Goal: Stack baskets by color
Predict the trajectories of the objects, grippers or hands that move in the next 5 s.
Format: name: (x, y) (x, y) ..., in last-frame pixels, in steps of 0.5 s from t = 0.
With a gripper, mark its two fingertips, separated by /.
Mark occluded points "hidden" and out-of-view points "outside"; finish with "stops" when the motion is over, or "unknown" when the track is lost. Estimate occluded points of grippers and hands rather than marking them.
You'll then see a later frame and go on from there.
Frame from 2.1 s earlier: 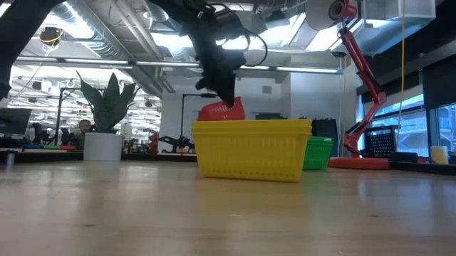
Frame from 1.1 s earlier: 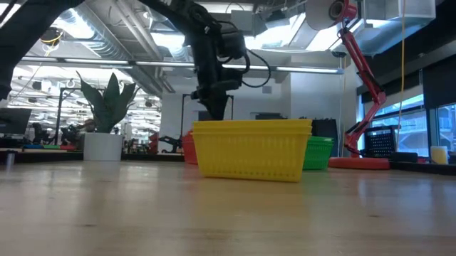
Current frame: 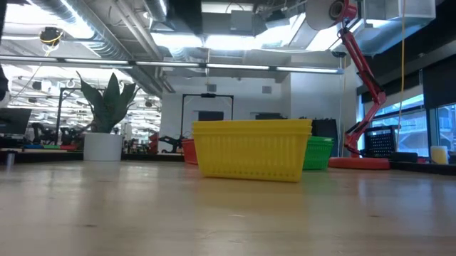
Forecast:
red plastic basket: hidden hidden hidden hidden hidden hidden hidden hidden hidden (255, 43) (224, 77)
robot's left gripper: (199, 34)/(200, 32) outside outside outside outside outside outside outside outside outside (154, 3)/(154, 1)
robot's right gripper: outside outside outside outside outside outside outside outside (428, 87)/(428, 87) (263, 47)/(263, 47) (228, 66)/(228, 66)

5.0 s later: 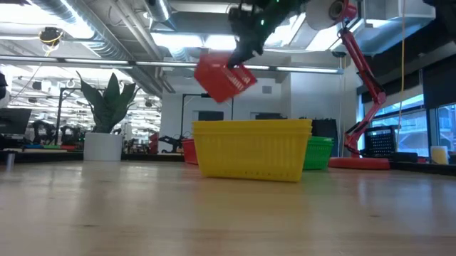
red plastic basket: (224, 77) (223, 105) (224, 115) (233, 120) (232, 123) (225, 132) (224, 134) (224, 134) (224, 134) hidden hidden
robot's left gripper: (154, 3)/(154, 1) (156, 16)/(157, 14) (158, 17)/(160, 16) (158, 17)/(160, 16) (158, 17)/(159, 16) (158, 17)/(159, 16) (162, 40)/(164, 40) (208, 73)/(209, 73) (223, 108)/(225, 109) (224, 120)/(226, 121) (211, 78)/(212, 78)
robot's right gripper: (228, 66)/(228, 66) (219, 89)/(219, 89) (218, 100)/(218, 100) (223, 106)/(223, 106) (223, 106)/(222, 105) (212, 90)/(212, 89) (225, 58)/(225, 58) outside outside outside (272, 7)/(272, 7)

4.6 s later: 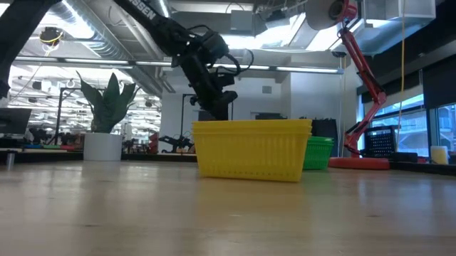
robot's left gripper: (224, 120)/(226, 120) (206, 68)/(207, 67) (178, 18)/(178, 18) outside outside outside outside (100, 20)/(100, 20) (114, 63)/(114, 63) (121, 70)/(121, 70) (123, 73)/(123, 73)
robot's right gripper: outside (276, 5)/(276, 5) outside outside outside outside outside (370, 23)/(370, 23) (359, 60)/(359, 60) stops

